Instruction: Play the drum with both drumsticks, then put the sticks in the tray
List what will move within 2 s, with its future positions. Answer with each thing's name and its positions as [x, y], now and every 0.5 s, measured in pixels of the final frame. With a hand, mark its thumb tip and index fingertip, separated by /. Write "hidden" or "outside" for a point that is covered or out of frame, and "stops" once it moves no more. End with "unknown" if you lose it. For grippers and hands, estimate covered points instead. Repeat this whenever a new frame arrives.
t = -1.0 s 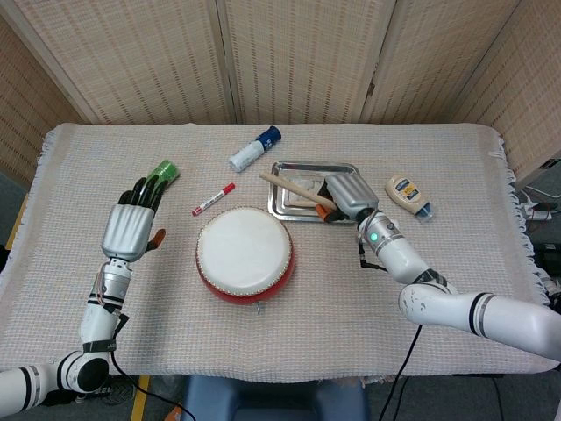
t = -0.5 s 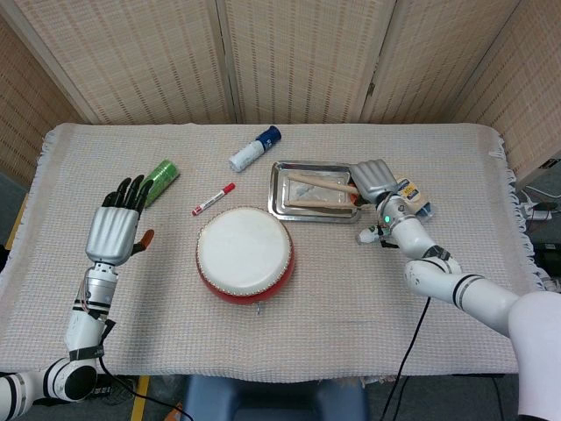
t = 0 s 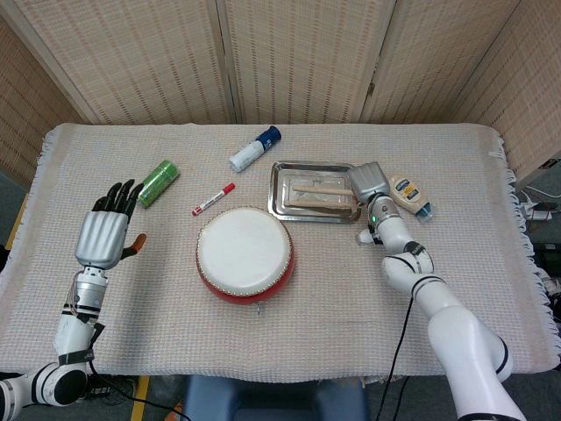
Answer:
wooden drumstick: [333, 191] [331, 196] [329, 196] [328, 189] [328, 204]
left robot hand: [144, 235]/[142, 184] [139, 237]/[135, 186] [136, 235]/[132, 185] [119, 233]/[109, 182] [88, 253]/[72, 201]
right robot hand: [358, 200]/[354, 187] [345, 201]/[343, 189] [349, 198]/[337, 159] [348, 192]/[333, 148] [420, 235]/[416, 178]

